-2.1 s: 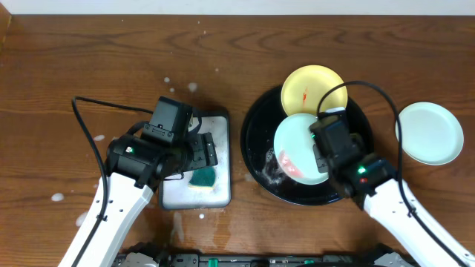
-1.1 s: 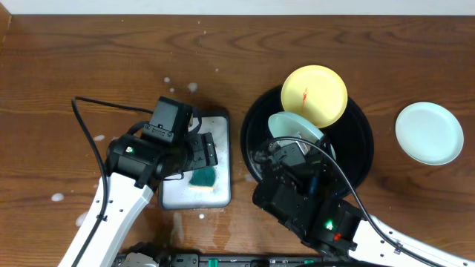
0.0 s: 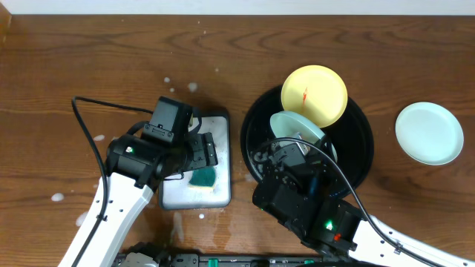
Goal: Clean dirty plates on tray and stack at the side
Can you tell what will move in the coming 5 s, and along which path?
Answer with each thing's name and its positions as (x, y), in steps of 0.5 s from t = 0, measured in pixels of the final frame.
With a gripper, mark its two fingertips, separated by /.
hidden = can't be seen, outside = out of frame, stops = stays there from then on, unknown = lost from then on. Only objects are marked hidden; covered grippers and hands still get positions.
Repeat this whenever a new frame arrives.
mint green plate: (304, 141) (309, 137) (318, 132) (327, 126) (413, 123) (429, 131) stops
yellow plate: (314, 96) (314, 96) (314, 96) (314, 96) (314, 96) (314, 96) (314, 96) (312, 103) (306, 128) (301, 152) (301, 153)
robot's right gripper: (326, 138)/(326, 138) (326, 138)/(326, 138) (326, 137)/(326, 137) (354, 129)/(354, 129) (444, 142)/(444, 142) (447, 116)/(457, 130) (333, 93)/(355, 91) (341, 101)/(341, 101) (341, 125)/(341, 125) (329, 152)/(339, 155) (327, 142)/(337, 141)

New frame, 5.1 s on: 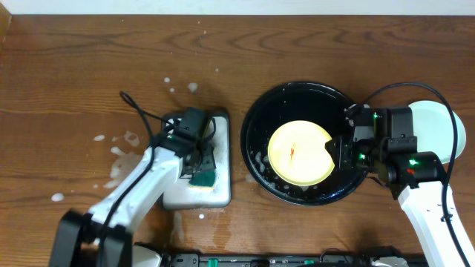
yellow plate: (301, 153) (301, 153) (301, 153) (301, 153) (300, 153) (299, 154) (296, 154) stops
green and yellow sponge: (203, 169) (203, 169) (202, 170) (213, 166) (268, 138) (282, 146) (283, 154) (293, 153) (295, 159) (283, 148) (297, 147)
robot's left gripper: (195, 159)/(215, 156) (201, 161)/(214, 160) (205, 168)/(219, 166) (209, 164)/(212, 164) (271, 130)/(273, 130) (305, 156)/(307, 157) (276, 154)/(278, 155) (308, 150)/(310, 150) (303, 165)/(305, 165) (273, 148)/(275, 148) (313, 150)/(315, 150)
robot's right gripper: (327, 145)/(337, 145) (327, 148)/(334, 148) (328, 148)/(342, 148) (328, 145)/(337, 146) (331, 155)/(332, 155) (329, 155)/(329, 155) (326, 158)/(326, 158) stops

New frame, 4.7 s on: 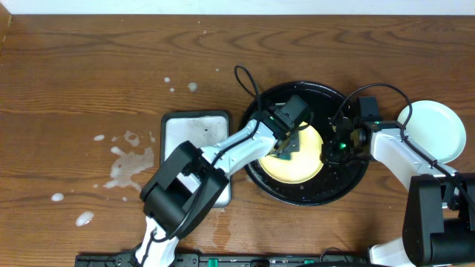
yellow plate: (291, 151) (295, 153) (295, 153) (295, 151) (305, 137) (307, 133) (309, 135) (314, 136) (333, 160) (326, 167) (326, 161)
green and yellow sponge: (285, 142) (305, 150) (256, 148) (207, 161) (199, 171) stops
robot's left gripper: (295, 143)/(297, 143) (310, 154)/(312, 154) (258, 143)/(260, 143) (202, 159)/(208, 158) (191, 151)/(220, 146) stops
robot's right gripper: (323, 158)/(323, 158) (326, 157)/(326, 157) (326, 152)/(326, 152) (327, 148)/(327, 148) (341, 129)/(341, 129) (332, 128)/(332, 128) (324, 133)/(324, 133) (326, 132)/(326, 132) (330, 133)/(330, 133) (367, 156)/(382, 163) (358, 172)/(359, 173)

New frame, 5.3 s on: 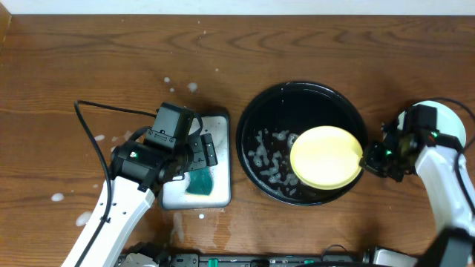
yellow plate: (327, 157) (327, 153) (327, 153) (327, 153) (327, 153) (327, 153) (328, 154) (327, 154) (315, 154) (310, 149) (310, 139)
robot's right gripper: (362, 162)/(362, 162) (348, 142)/(348, 142) (346, 159)/(357, 164) (336, 151)/(342, 153) (328, 164)/(336, 167) (339, 172)/(350, 179) (332, 173)/(343, 179) (331, 180)/(344, 188) (346, 160)/(346, 160) (343, 146)/(343, 146) (335, 133)/(335, 133)

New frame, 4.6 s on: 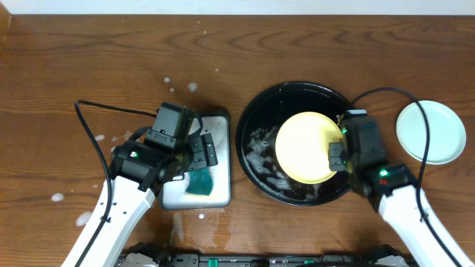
yellow plate: (310, 148) (310, 137) (310, 128) (314, 127) (327, 126) (391, 129) (431, 131) stops
robot's right gripper: (344, 144)/(344, 144) (331, 131)/(331, 131) (332, 129)/(332, 129) (340, 126)/(340, 126) (365, 126)/(365, 126) (458, 144)/(458, 144) (449, 136)/(454, 154) (334, 121)/(359, 117) (313, 167)/(344, 132) (331, 168)/(369, 156) (339, 155)/(377, 150)

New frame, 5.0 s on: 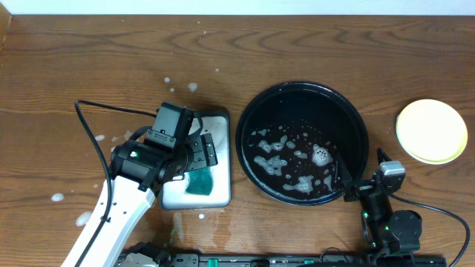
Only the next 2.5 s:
robot's left gripper: (188, 150)/(221, 145) (188, 150)/(221, 145) (144, 132)/(179, 129) (135, 145)/(171, 148) (140, 146)/(174, 149) (140, 146)/(174, 149)

